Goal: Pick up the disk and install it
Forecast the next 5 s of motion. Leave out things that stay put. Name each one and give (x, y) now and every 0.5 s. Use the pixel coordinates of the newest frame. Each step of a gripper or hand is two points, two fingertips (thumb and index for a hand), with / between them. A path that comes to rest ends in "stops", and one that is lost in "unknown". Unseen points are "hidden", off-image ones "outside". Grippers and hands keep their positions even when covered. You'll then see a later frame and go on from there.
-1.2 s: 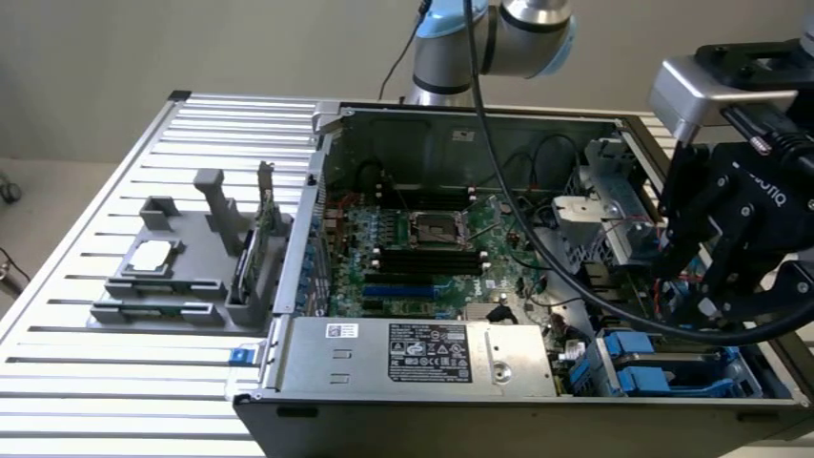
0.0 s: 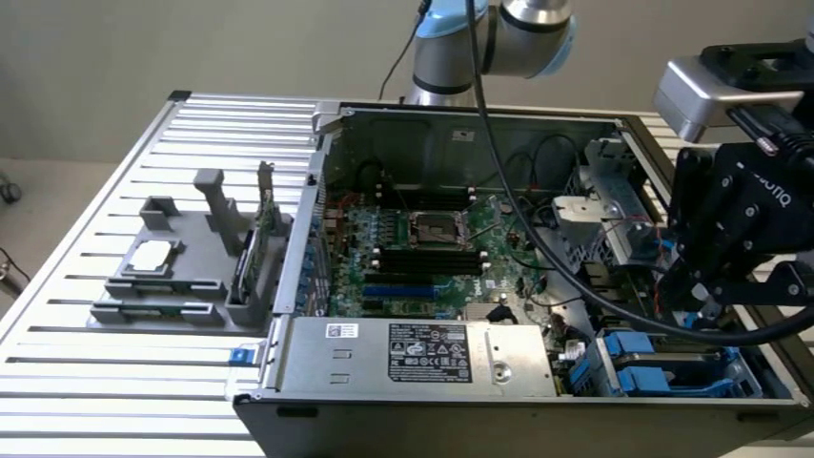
gripper: (661, 297)/(672, 319) (678, 307)/(678, 308) (689, 307)/(689, 308) (702, 304)/(707, 312) stops

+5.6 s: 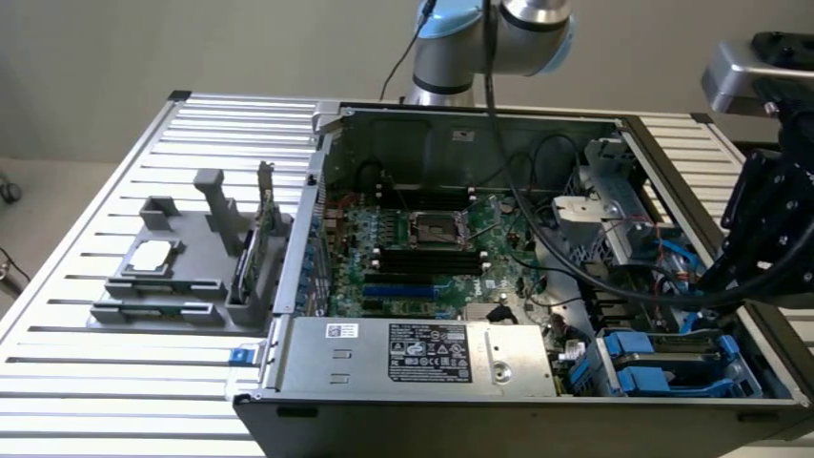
human hand: outside outside outside (750, 327)/(776, 312) (729, 327)/(700, 319) (744, 322)/(717, 317) (743, 326)/(720, 318) (736, 331)/(716, 319) (738, 326)/(715, 317) (754, 319)/(727, 312) (761, 315)/(732, 308)
gripper: (701, 300)/(704, 316) (702, 300)/(703, 315) (702, 300)/(701, 315) (701, 301)/(699, 315) (700, 302)/(697, 315) (698, 304)/(694, 316) (696, 306)/(690, 317) (692, 308)/(686, 319) (689, 309)/(682, 320) (686, 311)/(678, 321) (683, 312)/(674, 322)

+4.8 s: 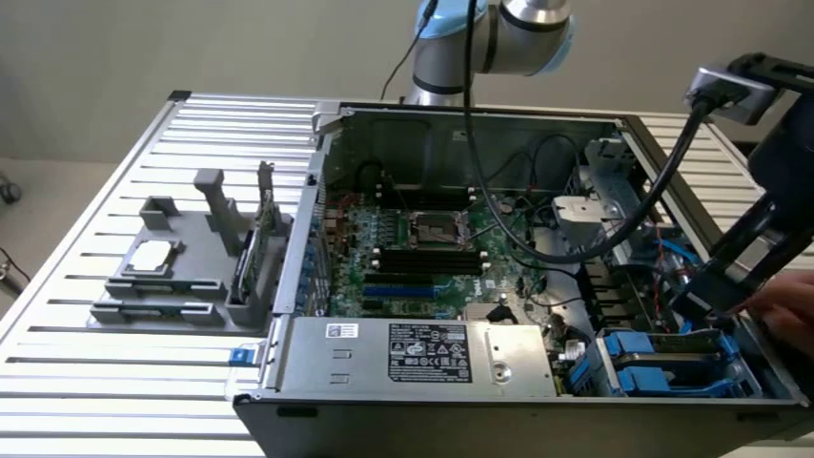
human hand: (764, 316)/(734, 309) (755, 314)/(730, 306) (745, 313)/(727, 304) (736, 312)/(723, 301) (727, 319)/(716, 303) (720, 324)/(728, 304) (720, 328)/(760, 305) (717, 319)/(726, 299) (738, 325)/(732, 313) outside outside
gripper: (684, 312)/(676, 321) (681, 313)/(672, 322) (678, 314)/(669, 323) (675, 316)/(665, 323) (672, 316)/(661, 323) (668, 317)/(658, 323) (665, 317)/(654, 323) (662, 317)/(650, 322) (658, 316)/(647, 321) stops

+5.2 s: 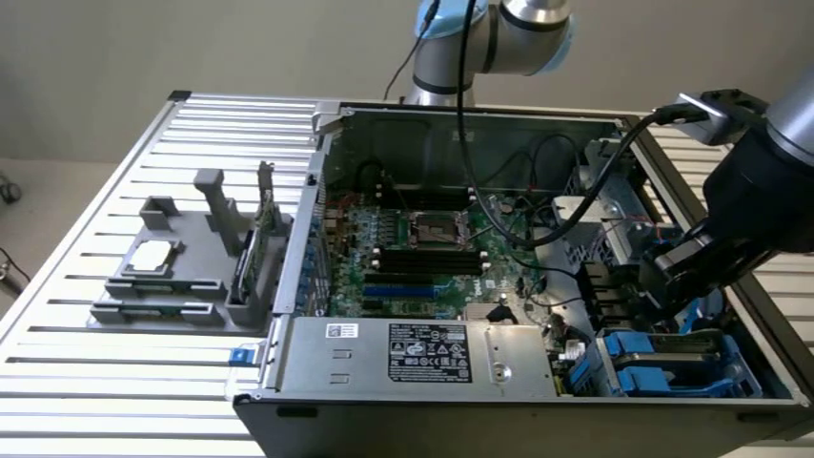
gripper: (653, 316)/(641, 320) (654, 315)/(642, 319) (666, 304)/(653, 308) (677, 293)/(664, 296) (682, 287)/(668, 289) (682, 289)/(667, 291) (683, 289)/(667, 289) (687, 289)/(670, 288) (694, 288)/(677, 288) (702, 289)/(685, 288) (707, 290)/(689, 289)

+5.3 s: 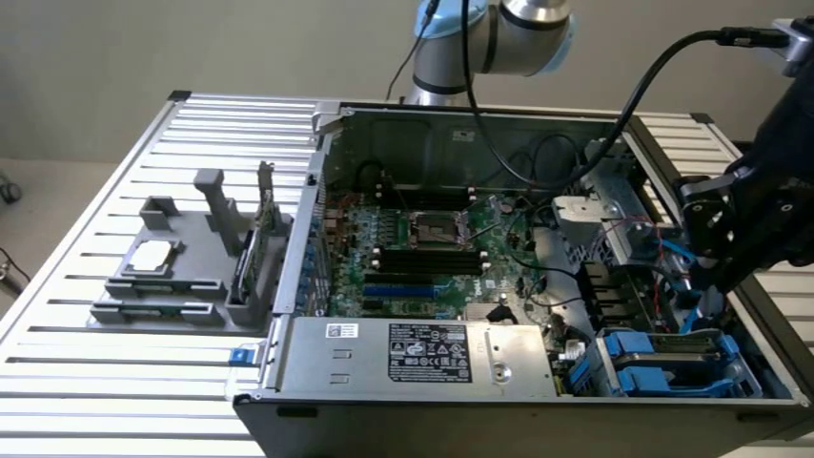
gripper: (708, 291)/(689, 289) (708, 293)/(689, 290) (709, 296)/(690, 292) (712, 301)/(693, 296) (709, 306)/(690, 300) (707, 310)/(688, 303) (718, 312)/(698, 305) (729, 314)/(709, 307) (726, 318)/(707, 310) (723, 322)/(704, 313) (720, 326)/(701, 316)

